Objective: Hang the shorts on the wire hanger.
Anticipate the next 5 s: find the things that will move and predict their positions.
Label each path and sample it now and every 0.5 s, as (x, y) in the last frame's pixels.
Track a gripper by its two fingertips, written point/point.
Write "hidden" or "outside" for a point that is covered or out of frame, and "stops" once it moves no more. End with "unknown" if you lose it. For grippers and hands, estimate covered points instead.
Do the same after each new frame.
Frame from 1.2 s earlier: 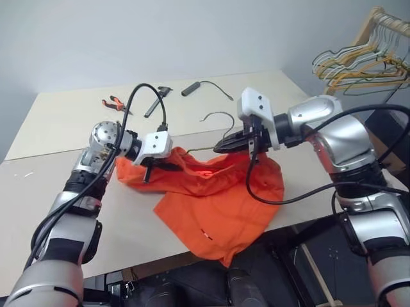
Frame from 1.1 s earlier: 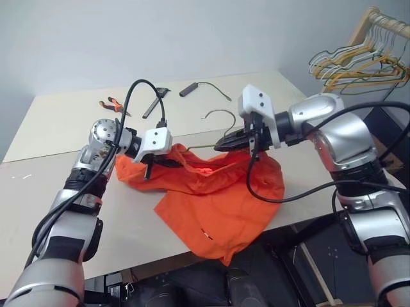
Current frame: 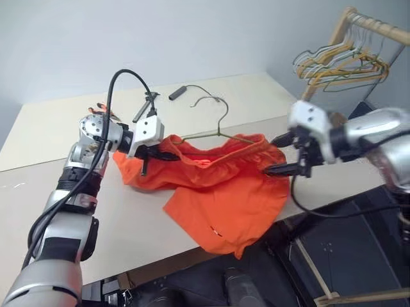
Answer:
orange shorts: (213, 186) (217, 187) (218, 190) (262, 184) (318, 176) (366, 173) (370, 183) (374, 196) (378, 209) (382, 219) (381, 223)
olive green wire hanger: (216, 137) (221, 139) (246, 144) hidden hidden hidden hidden hidden hidden hidden hidden
left gripper: (179, 155)/(181, 159) (181, 156)/(183, 160) (181, 121)/(184, 141) (190, 94)/(199, 118) (200, 73)/(217, 94) (206, 55)/(229, 75) (206, 59)/(229, 80) (207, 63)/(229, 85) (209, 66)/(229, 90) (209, 68)/(229, 93) (209, 69)/(229, 94)
right gripper: (270, 143)/(263, 171) (252, 156)/(248, 166) (258, 182)/(256, 186) outside outside outside outside outside outside outside outside

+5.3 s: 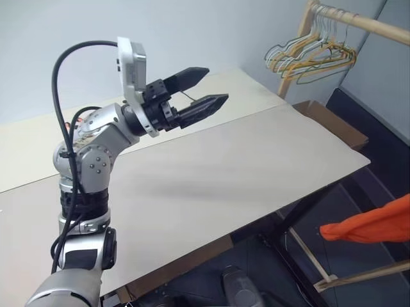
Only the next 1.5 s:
orange shorts: (381, 224) (374, 248) (367, 281) hidden
left gripper: (209, 70)/(229, 95) (190, 91)/(209, 118) (159, 132)/(178, 159) (149, 148)/(168, 175)
right gripper: outside outside (288, 93)/(265, 115) (255, 121)/(243, 145)

